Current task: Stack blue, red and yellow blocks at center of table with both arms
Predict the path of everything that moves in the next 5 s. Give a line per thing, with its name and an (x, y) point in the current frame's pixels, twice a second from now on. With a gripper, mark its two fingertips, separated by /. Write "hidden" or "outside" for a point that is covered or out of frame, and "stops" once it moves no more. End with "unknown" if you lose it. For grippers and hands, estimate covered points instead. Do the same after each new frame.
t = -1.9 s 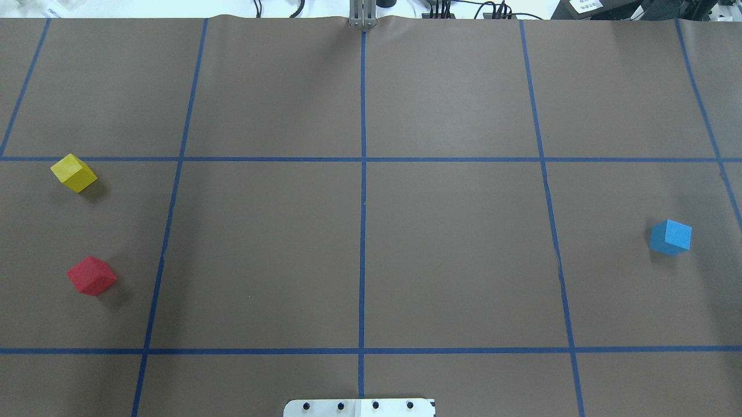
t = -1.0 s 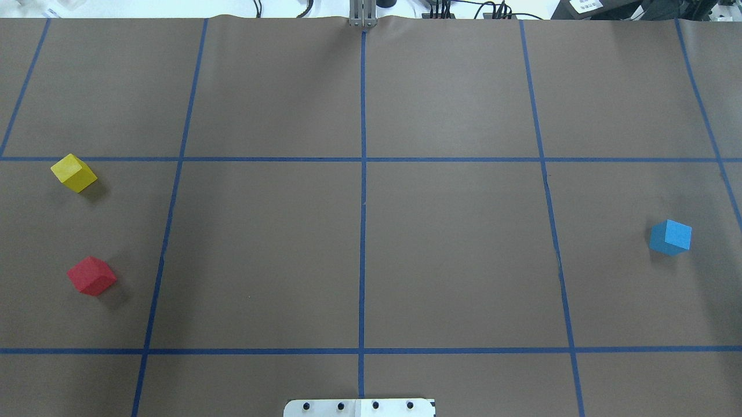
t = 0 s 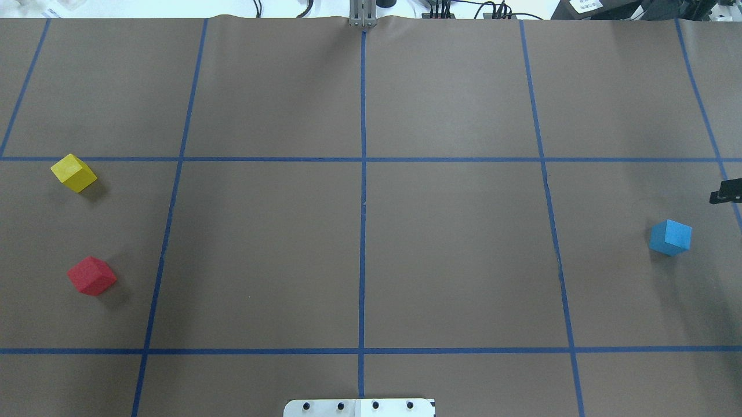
blue block: (670, 237) (670, 237) (671, 238) (656, 232) (624, 218) (522, 186) (412, 191) (364, 214) (363, 216) stops
robot's left gripper: outside outside outside outside outside outside outside outside outside outside outside/(28, 151)
robot's right gripper: (713, 198)/outside (675, 217)/(719, 228) (662, 233)/(707, 242) (663, 239)/(688, 244) (622, 222)/(645, 225) (513, 190)/(536, 191) (390, 189)/(414, 190) (354, 216)/(378, 216) (344, 216)/(377, 218) (422, 136)/(468, 141) (563, 79)/(611, 76)

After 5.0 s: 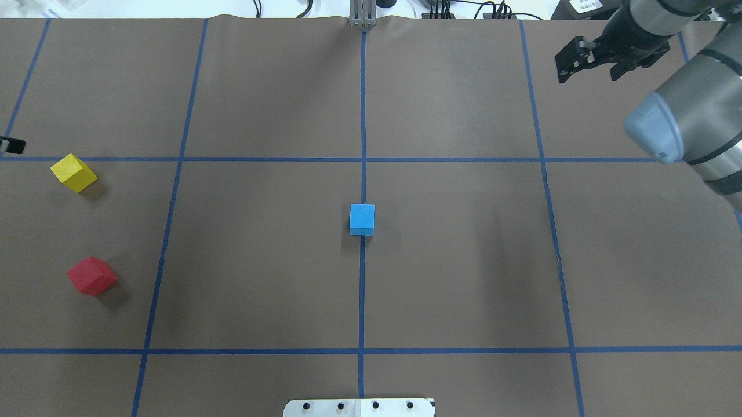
red block: (93, 276) (93, 276) (94, 276) (98, 278) (109, 276) (153, 258) (252, 232) (340, 211) (365, 206) (361, 207) (363, 213)
robot's left gripper: outside/(26, 150) (75, 199)/(101, 224) (75, 244)/(102, 273) (79, 264)/(104, 294) (99, 271)/(113, 289) (140, 246)/(157, 262) (240, 209)/(265, 219) (329, 204)/(357, 210) (356, 201)/(383, 206) (352, 203)/(378, 208) (353, 211)/(380, 215)
robot's right gripper: (561, 80)/(609, 76) outside outside outside outside outside outside outside stops

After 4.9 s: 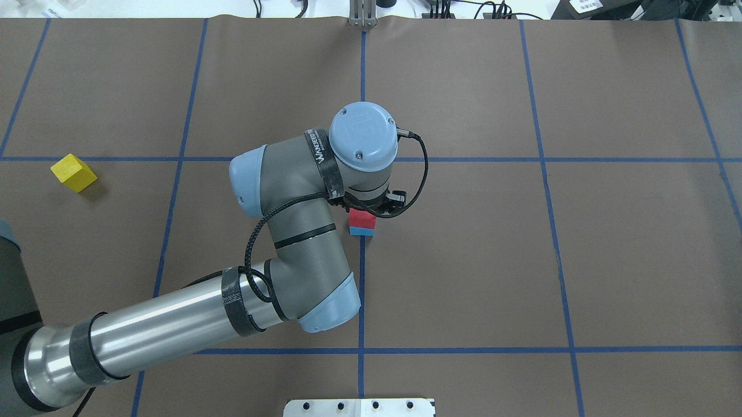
robot's left gripper: (353, 209)/(379, 213) (354, 213)/(380, 217) (356, 211)/(382, 215) (352, 210)/(378, 214) (345, 202)/(381, 208) (313, 173)/(357, 186) (200, 132)/(233, 158) (89, 119)/(113, 148) (54, 146)/(80, 169) (52, 157)/(79, 177) (62, 163)/(88, 183)

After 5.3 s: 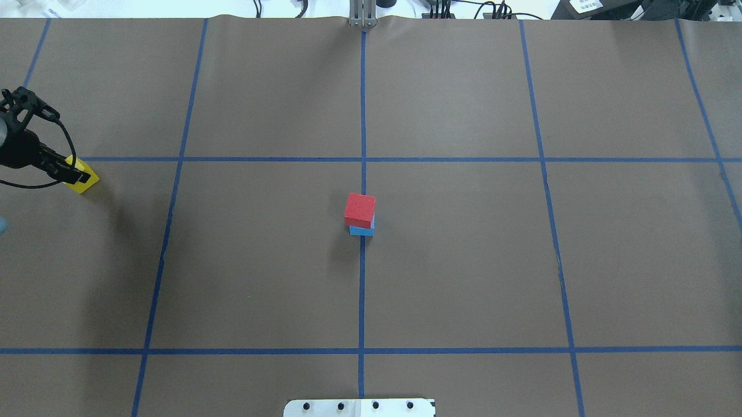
yellow block: (79, 175) (101, 157) (192, 169) (291, 187) (337, 196) (358, 200) stops
robot's left gripper: (72, 165)/(91, 181) (94, 146)/(111, 158) (166, 127)/(192, 133) (282, 175)/(311, 177) (341, 191)/(370, 192) (347, 193)/(375, 196) (346, 193)/(377, 197) (339, 190)/(387, 196) (296, 162)/(345, 173) (146, 116)/(189, 138) outside

